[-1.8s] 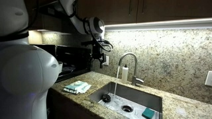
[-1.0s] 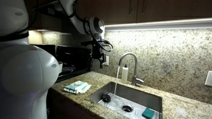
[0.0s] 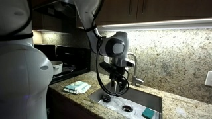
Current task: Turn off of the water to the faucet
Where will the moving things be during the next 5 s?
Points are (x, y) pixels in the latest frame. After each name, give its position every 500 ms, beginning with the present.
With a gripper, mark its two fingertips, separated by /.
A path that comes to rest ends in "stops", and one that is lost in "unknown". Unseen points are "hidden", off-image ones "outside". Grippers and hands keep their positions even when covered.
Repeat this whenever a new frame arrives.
gripper: (120, 94)/(113, 87) (125, 94)/(118, 86) (130, 93)/(122, 86) (144, 90)/(135, 85) (159, 86)/(150, 81) (159, 79)/(150, 73) (159, 80)/(150, 75) (158, 83)/(149, 78) (157, 84)/(149, 78) (154, 77)/(146, 72) (158, 79)/(150, 73)

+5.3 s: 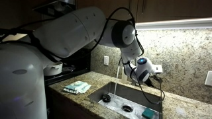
gripper: (160, 82)/(152, 76) (153, 85)/(146, 79) (152, 84)/(145, 78) (149, 79)/(142, 73) (156, 75)/(149, 70) (161, 76)/(153, 71) (159, 83)/(151, 77) (156, 84)/(149, 78) (154, 82)/(147, 77) (152, 79)/(145, 73) (148, 73)/(142, 68)

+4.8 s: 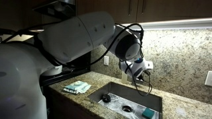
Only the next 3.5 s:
gripper: (147, 74)/(141, 68) (153, 74)/(146, 68) (159, 77)/(151, 71) (156, 84)/(147, 78) (140, 86)/(133, 80) (123, 79)/(115, 76) (117, 71)/(107, 70) (117, 70)/(108, 69)

